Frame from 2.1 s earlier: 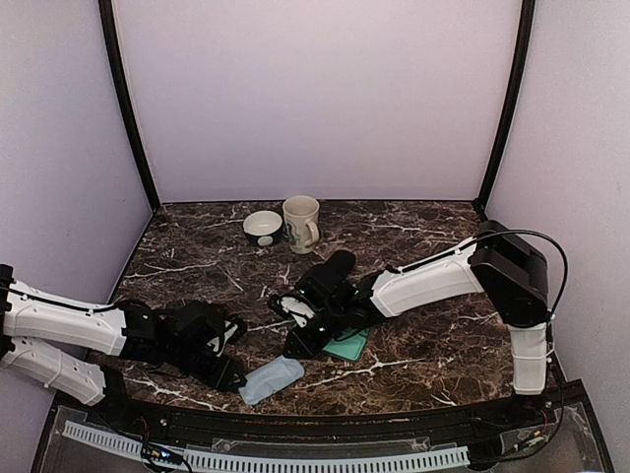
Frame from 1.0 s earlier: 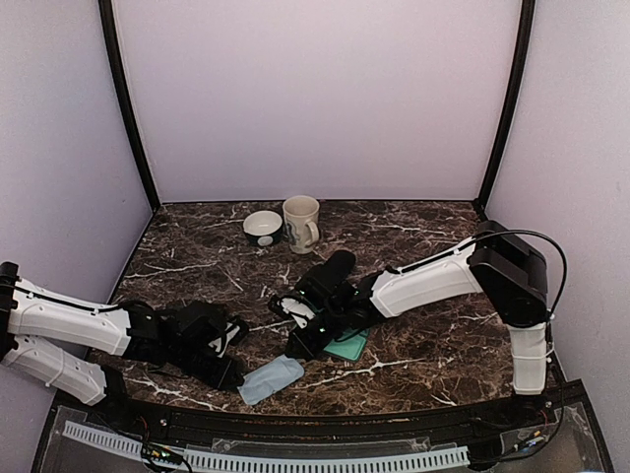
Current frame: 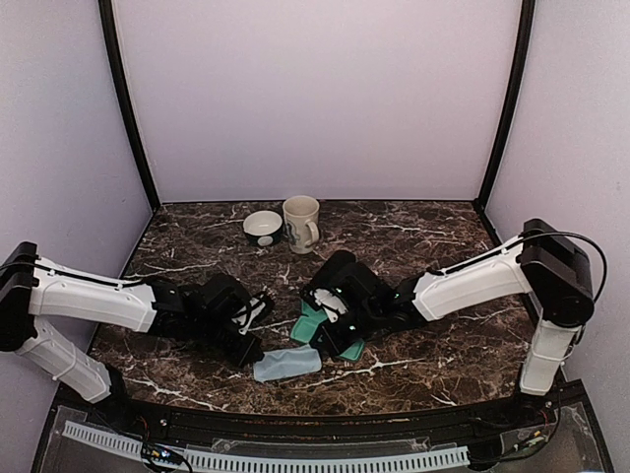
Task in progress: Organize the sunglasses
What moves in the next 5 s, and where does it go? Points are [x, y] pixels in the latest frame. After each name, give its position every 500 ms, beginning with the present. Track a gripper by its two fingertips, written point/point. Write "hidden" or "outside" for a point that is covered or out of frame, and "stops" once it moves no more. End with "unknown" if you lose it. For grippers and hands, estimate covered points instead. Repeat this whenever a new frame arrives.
light blue cleaning cloth: [287, 364] [309, 354] [321, 344] [324, 341] stops
robot's left gripper: [261, 356]/[262, 357] [289, 341]/[290, 342] [304, 325]/[305, 326] [305, 324]/[306, 325] [308, 320]/[309, 320] stops
robot's right gripper: [312, 344]/[312, 344] [335, 338]/[335, 337] [348, 330]/[349, 330] [353, 329]/[354, 329] [354, 331]/[355, 331] [354, 335]/[355, 335] [355, 335]/[355, 335] [353, 337]/[354, 337] [354, 337]/[355, 337] [356, 337]/[357, 337] [354, 340]/[361, 337]

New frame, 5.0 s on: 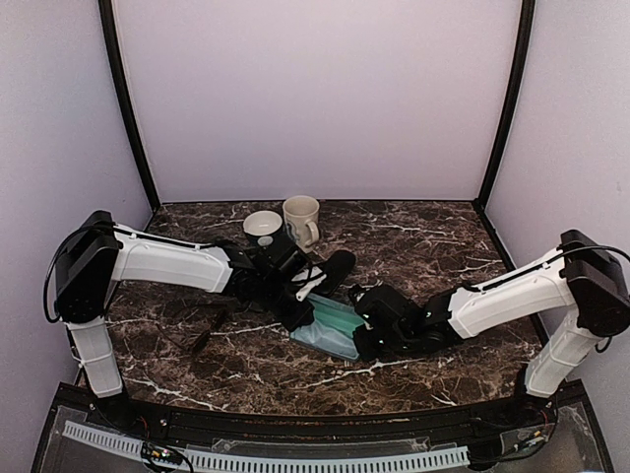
brown sunglasses: [200, 328] [200, 328] [200, 328] [200, 328] [200, 328] [200, 328] [200, 328] [200, 328] [200, 328] [200, 329] [213, 339]
robot's left gripper: [308, 318]/[312, 322] [304, 316]/[310, 321] [300, 324]/[310, 333] [311, 324]/[321, 331] [315, 331]/[323, 337] [313, 329]/[322, 336] [309, 318]/[321, 328] [257, 293]/[276, 302] [196, 302]/[217, 303] [211, 319]/[231, 319] [231, 334]/[249, 337]
robot's right gripper: [354, 340]/[361, 337] [352, 331]/[360, 328] [342, 341]/[349, 338] [346, 346]/[350, 344] [346, 346]/[351, 344] [349, 343]/[356, 341] [351, 341]/[359, 338] [347, 331]/[357, 327] [336, 331]/[345, 327] stops

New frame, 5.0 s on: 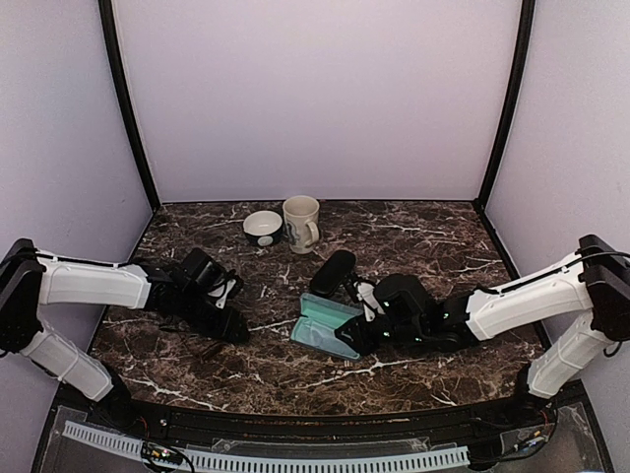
brown sunglasses: [212, 338] [243, 359] [245, 360] [245, 360] [245, 360] [247, 357] [249, 346] [254, 340] [262, 336] [273, 332] [276, 335]
robot's left gripper: [231, 334]/[249, 337] [264, 362]/[279, 371] [241, 316]/[261, 326] [203, 324]/[227, 329] [204, 325]/[229, 329] [206, 324]/[230, 329] [214, 311]/[235, 315] [223, 319]/[241, 324] [237, 332]/[253, 339] [251, 343]/[265, 353] [253, 333]/[274, 349]
robot's right gripper: [336, 333]/[344, 329] [334, 330]/[342, 327] [297, 331]/[307, 328] [258, 341]/[271, 337] [264, 353]/[272, 350] [272, 351]/[274, 350] [276, 335]/[277, 334] [284, 330]/[285, 329] [291, 327]/[293, 327] [297, 321]/[299, 321] [297, 327]/[298, 326]

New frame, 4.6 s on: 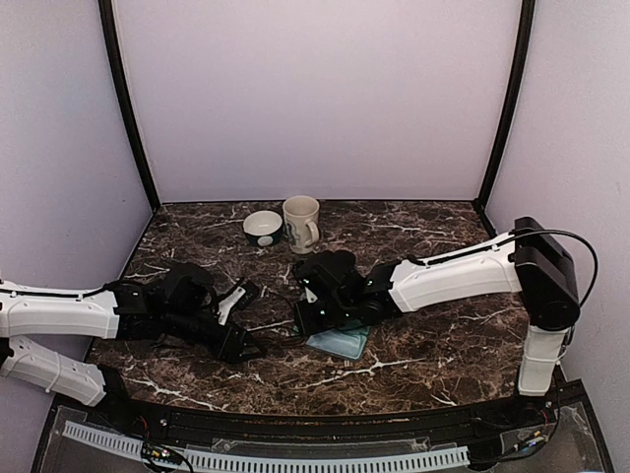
brown sunglasses: [276, 331] [276, 337] [276, 338] [279, 343] [284, 352] [294, 339] [304, 328] [307, 325] stops
robot's left gripper: [253, 343]/[266, 353] [255, 329]/[274, 347] [267, 339]/[279, 354] [277, 350]/[285, 364] [273, 333]/[290, 356] [266, 347]/[287, 356] [276, 351]/[292, 350] [277, 345]/[293, 342] [278, 334]/[291, 330] stops
robot's right gripper: [297, 322]/[298, 321] [296, 326]/[297, 326] [293, 327]/[295, 326] [291, 330]/[292, 329] [303, 341]/[305, 341] [312, 321]/[313, 320] [327, 306]/[328, 305] [329, 304]/[331, 304] [329, 311]/[331, 310] [333, 310]/[334, 309] [334, 309]/[336, 309]

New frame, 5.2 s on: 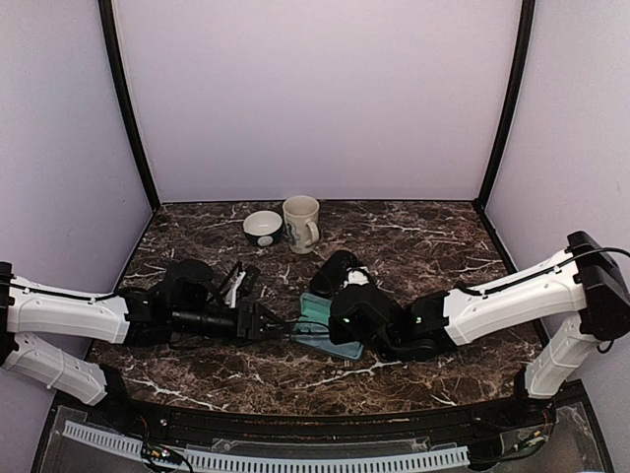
brown sunglasses: [310, 324] [310, 325] [310, 326] [313, 330] [315, 332] [317, 333] [315, 336] stops
robot's left gripper: [277, 334]/[290, 329] [279, 335]/[289, 331] [279, 335]/[289, 331] [277, 338]/[288, 336] [279, 335]/[289, 336] [280, 335]/[289, 337] [280, 335]/[289, 337] [281, 335]/[290, 338] [284, 339]/[292, 346] [292, 340]/[300, 336] [293, 345]/[300, 338]
robot's right gripper: [334, 309]/[336, 309] [335, 310]/[337, 310] [331, 311]/[337, 310] [321, 312]/[338, 309] [336, 290]/[356, 287] [347, 296]/[364, 293] [319, 312]/[334, 307] [319, 317]/[334, 309] [326, 318]/[340, 306] [328, 346]/[342, 327] [329, 363]/[343, 338]

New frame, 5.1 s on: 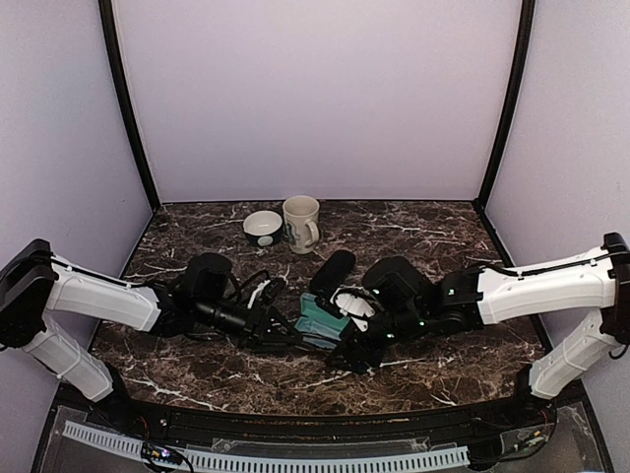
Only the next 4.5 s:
brown sunglasses: [313, 341] [313, 343] [315, 344] [317, 345] [320, 345] [327, 342] stops
robot's left gripper: [294, 347]/[301, 339] [296, 349]/[303, 340] [298, 349]/[304, 340] [299, 350]/[306, 340] [299, 349]/[306, 339] [291, 359]/[303, 345] [264, 337]/[282, 330] [258, 335]/[279, 330] [259, 339]/[280, 335] [261, 340]/[282, 336]
robot's right gripper: [326, 364]/[341, 339] [319, 360]/[330, 341] [322, 358]/[330, 343] [325, 358]/[331, 346] [326, 358]/[331, 347] [332, 354]/[337, 344] [331, 348]/[336, 339] stops

